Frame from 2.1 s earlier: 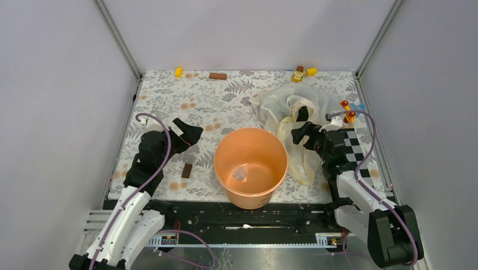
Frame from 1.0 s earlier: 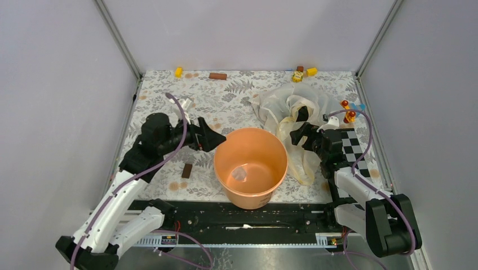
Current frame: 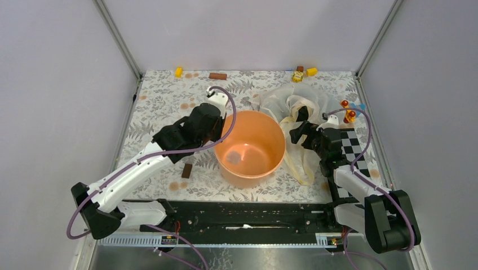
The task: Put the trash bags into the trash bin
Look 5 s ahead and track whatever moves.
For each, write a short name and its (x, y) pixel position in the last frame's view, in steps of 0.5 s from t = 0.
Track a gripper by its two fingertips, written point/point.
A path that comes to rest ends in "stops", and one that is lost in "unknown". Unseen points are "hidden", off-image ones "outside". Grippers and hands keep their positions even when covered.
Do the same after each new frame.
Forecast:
orange trash bin: (250, 148) (233, 111) (235, 113) (235, 113) (235, 113) (227, 109) (214, 104) stops
robot's left gripper: (220, 126)/(220, 126) (202, 101)/(202, 101) (192, 95)/(213, 92) (257, 108)/(274, 115) (285, 132)/(293, 138) (263, 124)/(273, 128) (259, 127)/(272, 133) (277, 119)/(287, 124) (278, 128)/(278, 128) (268, 114)/(268, 114) (264, 122)/(264, 122)
robot's right gripper: (291, 131)/(307, 135) (292, 130)/(309, 135) (296, 129)/(313, 134) (303, 127)/(318, 133) (316, 126)/(330, 135) (317, 129)/(330, 139) (313, 131)/(328, 141) (312, 130)/(326, 139) (312, 128)/(326, 136) (307, 123)/(318, 128) (286, 122)/(291, 123)

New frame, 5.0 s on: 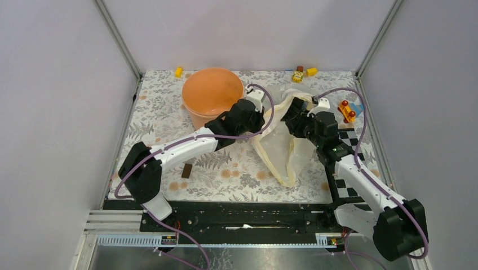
black trash bag: (297, 109) (292, 109) (289, 110) (286, 110) (286, 110) (289, 111) (291, 111) (297, 107) (310, 109) (278, 130) (250, 153)
robot's left gripper: (264, 121)/(264, 121) (268, 115)/(268, 115) (267, 113)/(267, 113) (264, 119)/(264, 119) (263, 121)/(263, 121) (262, 121)/(262, 121) (264, 121)/(264, 121) (273, 129)/(273, 129) (263, 115)/(275, 118) (219, 126)/(237, 128) (215, 147)/(233, 148)
robot's right gripper: (287, 122)/(290, 122) (278, 120)/(278, 120) (273, 113)/(275, 114) (280, 103)/(288, 107) (282, 111)/(282, 111) (284, 106)/(285, 106) (288, 115)/(288, 115) (310, 88)/(310, 88) (315, 93)/(315, 93) (266, 117)/(269, 116) (263, 130)/(283, 129)

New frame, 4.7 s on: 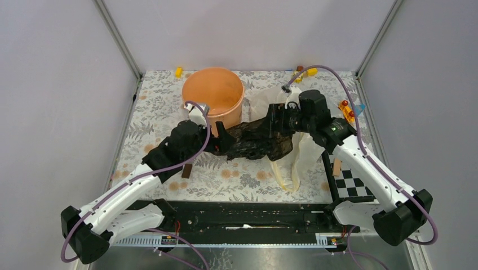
translucent white bag with yellow rim: (291, 132) (291, 131) (291, 129) (298, 96) stops
black trash bag: (258, 139) (251, 155) (252, 158) (252, 158) (252, 158) (252, 158) (250, 158) (250, 149) (250, 151) (250, 156) (252, 139)
robot's left gripper: (215, 136)/(234, 138) (215, 156)/(233, 157) (214, 163)/(229, 162) (215, 163)/(228, 162) (216, 154)/(227, 154) (213, 156)/(223, 156) (215, 158)/(222, 158) (224, 143)/(224, 143) (225, 144)/(225, 144) (221, 146)/(221, 146) (220, 142)/(220, 142)
robot's right gripper: (257, 130)/(271, 128) (268, 126)/(288, 127) (290, 108)/(290, 108) (298, 79)/(312, 84) (277, 123)/(290, 123) (278, 142)/(288, 143) (281, 143)/(281, 143) (289, 115)/(289, 115) (283, 134)/(296, 136) (274, 153)/(286, 153) (279, 139)/(279, 139)

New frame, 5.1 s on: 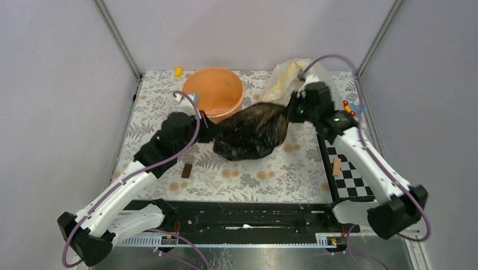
black trash bag: (252, 132) (262, 117) (266, 132) (281, 142) (272, 121) (274, 133) (275, 144) (275, 142) (272, 142) (270, 142) (257, 139)
robot's left gripper: (220, 126)/(220, 126) (227, 134)/(227, 134) (219, 75)/(219, 75) (232, 160)/(232, 160) (223, 109)/(223, 109) (201, 118)/(201, 118) (194, 110)/(194, 110) (225, 124)/(243, 133) (246, 122)/(258, 134) (253, 128)/(253, 128) (251, 108)/(251, 108)
robot's right gripper: (283, 113)/(283, 113) (300, 117)/(300, 117) (327, 66)/(327, 66) (309, 142)/(309, 142) (320, 109)/(320, 109) (330, 117)/(330, 117) (313, 114)/(313, 114) (302, 114)/(302, 114) (295, 117)/(295, 117) (294, 117)/(295, 117) (284, 118)/(306, 117)

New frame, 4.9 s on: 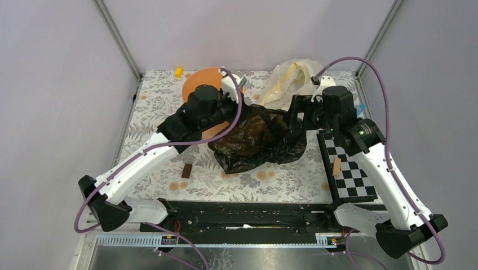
black trash bag: (257, 139) (255, 142) (257, 141) (255, 137) (274, 142) (281, 139) (282, 137) (278, 143) (279, 142) (286, 127) (293, 124)
robot's left gripper: (252, 109)/(252, 109) (249, 112)/(249, 112) (246, 103)/(246, 103) (240, 103)/(240, 103) (262, 111)/(262, 111) (267, 99)/(267, 99) (268, 96)/(268, 96) (273, 104)/(273, 104) (275, 107)/(275, 107) (293, 88)/(293, 88) (275, 91)/(275, 91)
robot's right gripper: (284, 118)/(305, 116) (283, 134)/(303, 131) (279, 145)/(295, 143) (304, 128)/(304, 128) (304, 129)/(326, 132) (290, 129)/(290, 129) (267, 139)/(267, 139) (260, 137)/(260, 137) (271, 125)/(271, 125) (268, 126)/(268, 126) (274, 119)/(277, 120)

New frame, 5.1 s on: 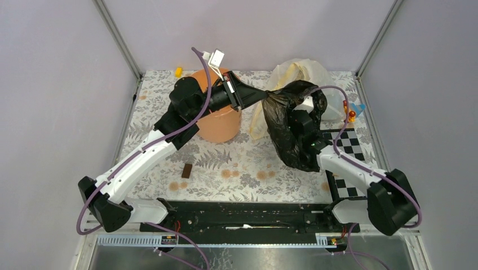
black trash bag: (295, 124) (277, 97) (237, 71) (220, 75) (207, 68) (215, 81) (217, 76) (212, 64) (204, 64) (204, 78) (204, 79)
robot's left gripper: (268, 93)/(268, 93) (229, 71)/(229, 71) (187, 47)/(187, 47) (176, 46)/(176, 46) (159, 29)/(159, 29) (186, 55)/(186, 55) (173, 35)/(173, 35) (160, 20)/(160, 20) (137, 15)/(137, 15) (166, 34)/(166, 34) (170, 35)/(170, 35)
robot's right gripper: (278, 115)/(282, 116) (273, 79)/(279, 80) (224, 71)/(225, 71) (216, 89)/(216, 89) (205, 78)/(205, 78) (209, 92)/(211, 91) (210, 65)/(214, 64) (209, 69)/(209, 69) (201, 73)/(201, 73) (198, 84)/(209, 82) (210, 66)/(228, 64)

